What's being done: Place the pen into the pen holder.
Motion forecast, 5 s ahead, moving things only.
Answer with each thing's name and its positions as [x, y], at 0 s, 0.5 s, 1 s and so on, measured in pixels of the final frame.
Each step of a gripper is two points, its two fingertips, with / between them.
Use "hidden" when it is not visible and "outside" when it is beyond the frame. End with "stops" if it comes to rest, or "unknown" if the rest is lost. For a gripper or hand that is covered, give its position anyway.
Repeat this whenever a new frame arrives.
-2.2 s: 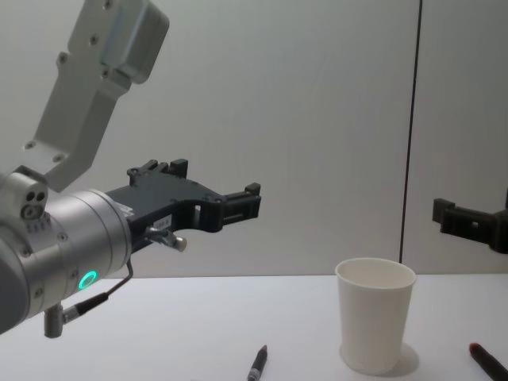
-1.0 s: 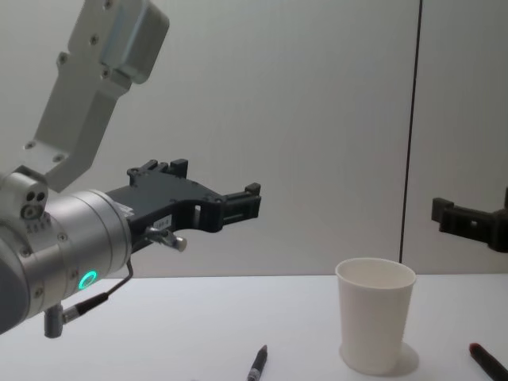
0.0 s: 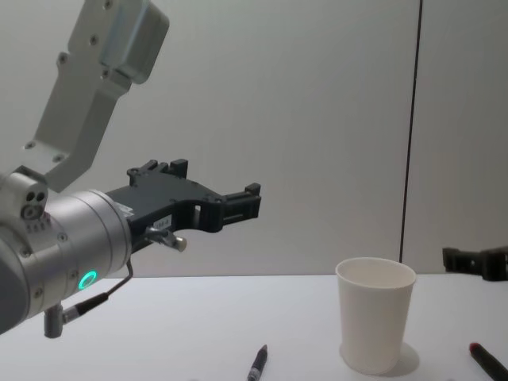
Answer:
black marker with red ends: [497, 371] [497, 371] [497, 371] [497, 371] [497, 371] [497, 371] [498, 365] [497, 330] [487, 270] [472, 213] [433, 187]
right gripper: [447, 256]/[506, 248] [461, 296]/[506, 288] [476, 332]/[506, 324] [484, 359]/[506, 350] [490, 376]/[506, 368] [500, 379]/[506, 377] [502, 374]/[506, 373] [494, 339]/[506, 333] [482, 275]/[501, 268] [464, 210]/[483, 202] [424, 186]/[443, 177]

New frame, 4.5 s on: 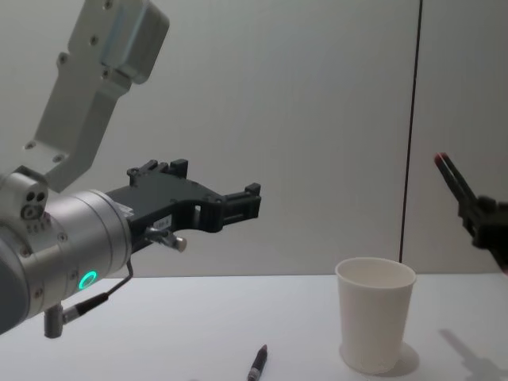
black marker with red ends: [472, 213] [433, 187] [398, 176] [375, 196] [366, 221] [364, 249] [362, 277] [359, 283] stops
right gripper: [464, 210]/[483, 202] [424, 186]/[443, 177] [389, 175]/[408, 166] [367, 195]/[384, 187] [352, 208]/[378, 197] [342, 215]/[380, 201] [331, 222]/[383, 204] [329, 200]/[384, 185] [338, 174]/[396, 162] [374, 168]/[436, 160] [421, 185]/[479, 179]

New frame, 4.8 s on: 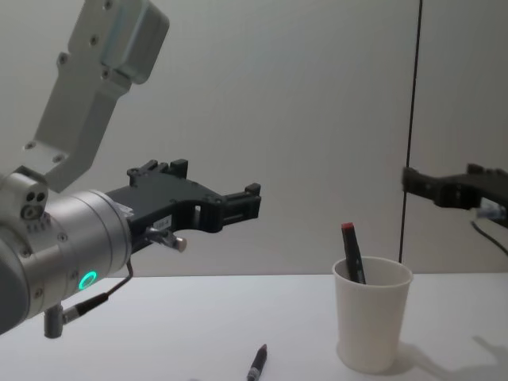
left gripper: [182, 164]/[256, 188] [182, 164]/[256, 188] [182, 164]/[256, 188] [183, 183]/[255, 205] [183, 221]/[252, 240] [185, 272]/[250, 288] [197, 320]/[260, 337] [214, 356]/[275, 372] [226, 374]/[281, 379] [235, 379]/[268, 379] [237, 379]/[253, 379]
right gripper: [406, 176]/[471, 170] [444, 198]/[490, 192] [481, 220]/[506, 214] [488, 225]/[506, 219] stops

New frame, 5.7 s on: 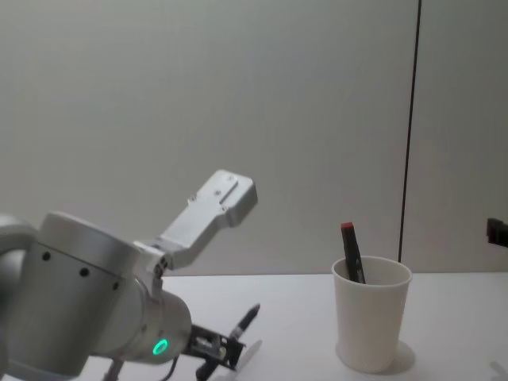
black and silver ballpoint pen: [228, 344] [237, 280] [246, 217] [275, 172] [317, 141] [357, 116] [379, 120] [386, 122] stops
left gripper: [227, 344]/[240, 351] [230, 281]/[244, 288] [234, 218]/[248, 225] [259, 175]/[274, 184] [298, 146]/[314, 157] [336, 124]/[351, 136] [356, 128]/[371, 141] [363, 130]/[377, 144] stops
right gripper: [491, 227]/[506, 221] [491, 227]/[506, 221] [491, 227]/[506, 221] [491, 227]/[506, 221] [491, 227]/[506, 221] [489, 225]/[506, 220] [469, 207]/[506, 203] [446, 181]/[500, 177] [444, 143]/[493, 146] [453, 99]/[488, 115] [459, 65]/[479, 93]

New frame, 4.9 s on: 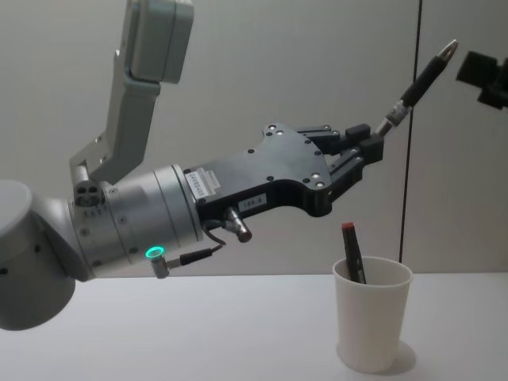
black and silver ballpoint pen: [388, 123] [388, 123] [390, 123] [393, 123] [393, 123] [391, 121] [395, 119] [406, 123] [425, 150] [423, 188] [404, 229]
left gripper: [365, 131]/[379, 145] [365, 131]/[379, 145] [365, 131]/[379, 145] [366, 132]/[379, 146] [365, 131]/[382, 148] [359, 125]/[395, 156] [353, 120]/[403, 164] [348, 117]/[406, 168] stops
right gripper: [464, 67]/[483, 94] [432, 64]/[455, 95] [414, 72]/[435, 96] [409, 81]/[425, 95] [404, 86]/[418, 93] [403, 83]/[417, 90] [408, 81]/[421, 88] [417, 86]/[430, 93] [428, 120]/[442, 121] [423, 156]/[444, 154] [408, 169]/[444, 163]

